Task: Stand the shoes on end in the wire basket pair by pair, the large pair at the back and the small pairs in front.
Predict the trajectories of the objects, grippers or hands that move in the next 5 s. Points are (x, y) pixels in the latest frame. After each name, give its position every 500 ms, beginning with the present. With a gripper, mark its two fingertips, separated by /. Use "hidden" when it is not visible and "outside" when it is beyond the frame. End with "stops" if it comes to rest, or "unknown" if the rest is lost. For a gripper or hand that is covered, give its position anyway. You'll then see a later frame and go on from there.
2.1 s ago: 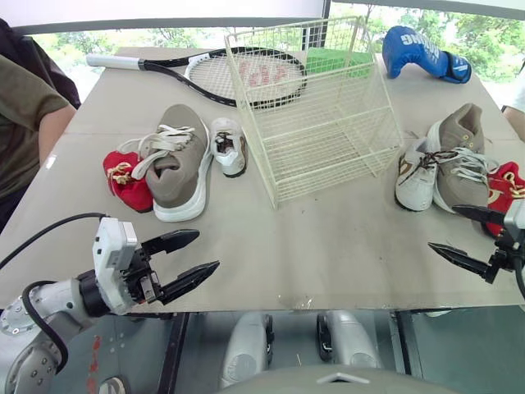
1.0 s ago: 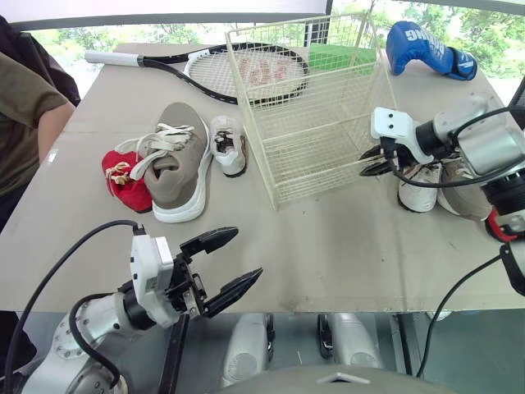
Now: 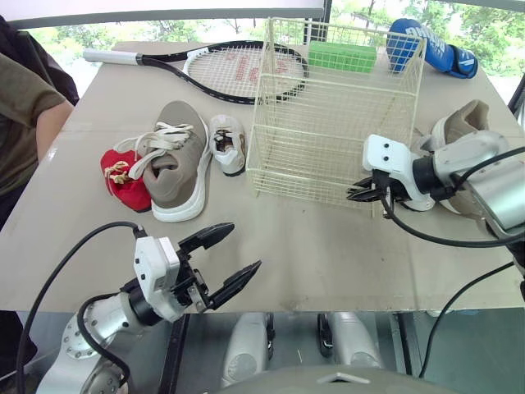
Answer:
cream wire basket: (335, 113) (335, 114) (335, 115) (338, 115) (342, 114) (346, 114) (333, 117) (340, 111) (345, 113) (337, 117) (330, 120)
large taupe sneaker: (176, 161) (177, 160) (178, 160) (176, 138) (173, 101) (169, 64) (283, 49) (349, 97) (356, 93) (334, 77) (311, 61)
large taupe sneaker: (463, 159) (463, 159) (463, 159) (465, 160) (469, 161) (473, 163) (464, 158) (472, 159) (477, 162) (467, 160) (457, 158)
small white shoe: (419, 173) (419, 173) (419, 173) (422, 174) (426, 175) (431, 177) (421, 172) (427, 172) (433, 174) (425, 173) (416, 172)
small red shoe: (126, 181) (128, 180) (129, 179) (132, 178) (136, 176) (141, 175) (127, 183) (134, 176) (139, 176) (133, 178) (127, 180)
left gripper: (235, 225)/(262, 261) (217, 222)/(245, 255) (159, 209)/(199, 222) (135, 177)/(176, 182) (133, 133)/(167, 137) (132, 88)/(159, 92) (212, 62)/(223, 84) (274, 90)/(276, 116) (267, 37)/(281, 116) (240, 77)/(260, 136) (212, 117)/(240, 156)
right gripper: (352, 185)/(346, 197) (357, 186)/(353, 199) (339, 158)/(336, 199) (338, 125)/(331, 179) (348, 90)/(335, 146) (357, 56)/(338, 113) (373, 0)/(376, 2) (319, 60)/(343, 111) (349, 54)/(359, 76) (338, 38)/(337, 63) (327, 22)/(314, 50)

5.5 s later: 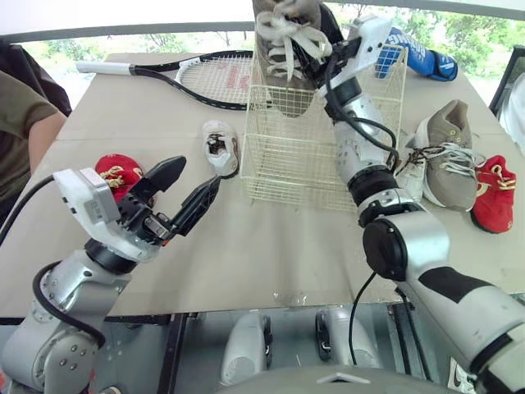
cream wire basket: (323, 124) (324, 125) (326, 126) (326, 127) (326, 125) (327, 127) (335, 141) (336, 142) (331, 141) (336, 147) (328, 148)
large taupe sneaker: (289, 45) (282, 47) (276, 49) (274, 51) (286, 50) (288, 57) (301, 75) (294, 77) (291, 76) (287, 85) (268, 89)
large taupe sneaker: (447, 156) (449, 157) (452, 157) (454, 158) (454, 158) (454, 160) (457, 164) stops
small white shoe: (408, 171) (409, 171) (411, 172) (413, 172) (412, 172) (413, 174) (417, 178) (419, 177) (416, 175) stops
left gripper: (185, 158)/(220, 176) (200, 157)/(233, 176) (216, 156)/(246, 175) (229, 156)/(257, 174) (221, 156)/(251, 175) (195, 148)/(228, 167) (199, 135)/(235, 159) (229, 143)/(258, 170) (264, 166)/(284, 201) (261, 166)/(282, 199) (244, 150)/(270, 176)
right gripper: (316, 7)/(291, 37) (312, 18)/(287, 54) (309, 29)/(284, 72) (308, 38)/(285, 77) (319, 38)/(305, 44) (323, 51)/(306, 55) (346, 75)/(318, 89) (399, 79)/(368, 105) (445, 126)/(414, 148) (413, 122)/(396, 129) (397, 110)/(384, 116)

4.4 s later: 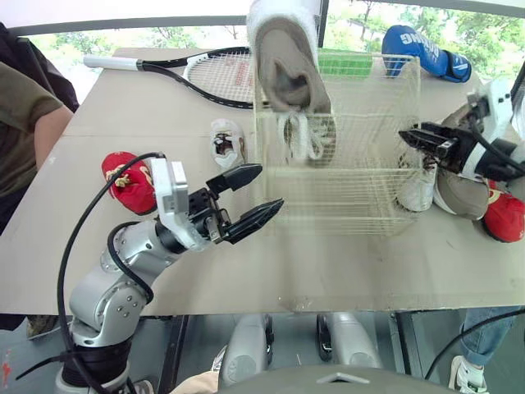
cream wire basket: (338, 143) (329, 150) (323, 136) (323, 123) (327, 122) (330, 121) (326, 121) (328, 121) (331, 121) (322, 121) (326, 120)
large taupe sneaker: (292, 77) (271, 93) (264, 77) (271, 69) (281, 67) (288, 66) (283, 66) (284, 66) (288, 64) (276, 65) (281, 65)
large taupe sneaker: (459, 162) (458, 161) (460, 160) (463, 159) (463, 159) (463, 160) (459, 158) (459, 163) (472, 137) (469, 35) (395, 6)
left gripper: (262, 167)/(284, 199) (249, 155)/(273, 183) (216, 129)/(245, 149) (199, 126)/(229, 145) (234, 158)/(255, 187) (267, 183)/(281, 222) (292, 182)/(302, 232) (299, 180)/(310, 232) (299, 175)/(312, 226) (278, 148)/(294, 192) (250, 164)/(265, 202)
right gripper: (418, 126)/(399, 132) (399, 112)/(387, 118) (393, 104)/(379, 109) (411, 95)/(389, 100) (450, 81)/(414, 91) (483, 79)/(437, 94) (493, 130)/(454, 143) (491, 134)/(462, 163) (489, 132)/(479, 147) outside outside

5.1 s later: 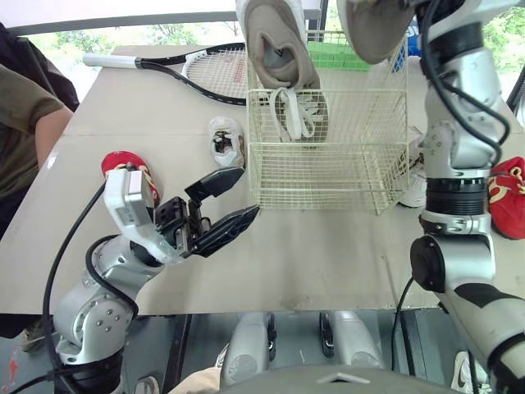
large taupe sneaker: (283, 65) (279, 64) (281, 65) (281, 64) (285, 64) (292, 63) (292, 62) (291, 60) (289, 58) stops
large taupe sneaker: (377, 4) (338, 38) (340, 52) (361, 57) (366, 59) (372, 59) (372, 59) (373, 56) stops
small white shoe: (226, 146) (224, 150) (225, 150) (226, 149) (229, 149) (232, 147) (221, 140) (196, 121) (255, 149) (303, 173) (299, 159)
left gripper: (244, 169)/(259, 206) (227, 162)/(247, 196) (225, 155)/(245, 190) (231, 159)/(252, 192) (155, 181)/(188, 183) (188, 165)/(223, 167) (207, 155)/(234, 157) (188, 142)/(200, 140) (227, 152)/(231, 161) (261, 159)/(257, 177) (255, 149)/(253, 169)
right gripper: outside (409, 58)/(371, 74) (417, 80)/(372, 99) (381, 28)/(329, 66) (340, 125)/(322, 181) (332, 147)/(318, 209) (356, 148)/(334, 207) (351, 138)/(330, 198) (332, 126)/(325, 181) (314, 122)/(317, 169) (303, 137)/(300, 161)

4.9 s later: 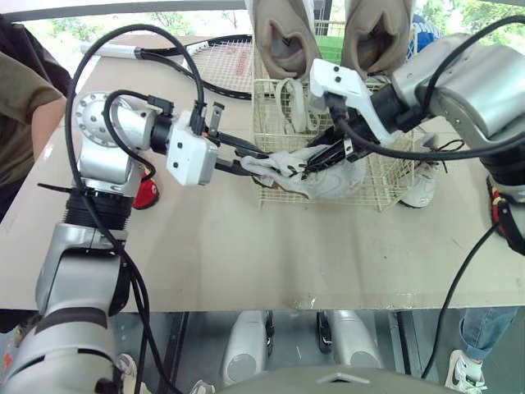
cream wire basket: (332, 114) (333, 115) (325, 119) (317, 124) (315, 121) (313, 116) (315, 115) (313, 115) (315, 116) stops
large taupe sneaker: (290, 55) (290, 56) (283, 61) (277, 67) (275, 64) (274, 59) (276, 57) (274, 57) (278, 59) (284, 58) (282, 57)
large taupe sneaker: (374, 53) (373, 53) (362, 58) (350, 62) (349, 60) (351, 57) (354, 56) (352, 55) (356, 57) stops
small white shoe: (305, 173) (272, 103) (269, 90) (266, 78) (260, 72) (252, 68) (254, 72) (254, 70) (261, 91) (267, 102) (266, 105)
small white shoe: (419, 170) (418, 170) (409, 172) (400, 174) (401, 173) (405, 172) (407, 172) stops
small red shoe: (133, 177) (136, 176) (130, 180) (123, 185) (122, 185) (121, 184) (122, 183) (120, 184) (124, 183) stops
left gripper: (269, 156)/(262, 175) (201, 123)/(215, 144) (199, 140)/(215, 157) (196, 156)/(216, 170) (195, 164)/(215, 176) (195, 169)/(215, 181) (197, 171)/(218, 183) (202, 172)/(222, 183) (189, 176)/(211, 188) (212, 184)/(234, 207) (261, 186)/(281, 226)
right gripper: (305, 149)/(304, 172) (295, 89)/(287, 117) (292, 85)/(283, 109) (289, 80)/(280, 101) (292, 72)/(269, 95) (298, 63)/(257, 90) (287, 76)/(270, 89) (287, 79)/(274, 87) (292, 91)/(267, 112) (339, 99)/(308, 133) (416, 135)/(382, 158)

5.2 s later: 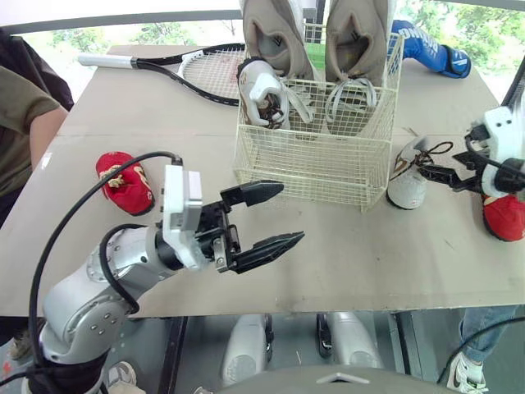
cream wire basket: (316, 115) (324, 114) (325, 113) (326, 114) (326, 114) (330, 118) (330, 117) (330, 115) (330, 113) (326, 111) (326, 111)
large taupe sneaker: (279, 57) (286, 56) (286, 54) (288, 54) (290, 55) (297, 57) (296, 56) (296, 55) (295, 53) (290, 49) (289, 49)
large taupe sneaker: (357, 56) (365, 54) (365, 53) (367, 54) (367, 55) (372, 59) (372, 57) (372, 56) (372, 54) (369, 51) (367, 51)
small white shoe: (263, 105) (269, 104) (269, 102) (272, 102) (273, 103) (279, 104) (278, 103) (277, 102) (276, 101) (271, 98) (271, 98)
small white shoe: (408, 172) (436, 147) (430, 89) (376, 77) (356, 117) (358, 121) (359, 120) (359, 118) (359, 117) (356, 114) (355, 114)
small red shoe: (125, 183) (129, 181) (128, 180) (131, 178) (133, 177) (140, 175) (195, 175) (250, 175) (305, 176) (306, 200) (308, 208)
left gripper: (284, 185)/(304, 233) (278, 185)/(300, 228) (264, 171)/(286, 209) (244, 162)/(268, 196) (223, 167)/(252, 198) (102, 199)/(145, 186) (149, 190)/(178, 190) (197, 180)/(211, 194) (244, 171)/(244, 198) (263, 182)/(256, 201) (271, 188)/(261, 204)
right gripper: (453, 157)/(418, 169) (443, 137)/(432, 152) (446, 91)/(433, 103) (408, 91)/(382, 105) (397, 126)/(352, 153) (336, 154)/(326, 219) (343, 114)/(341, 180) (351, 74)/(355, 141) (358, 34)/(369, 102) (301, 165)/(308, 205) (302, 181)/(301, 199)

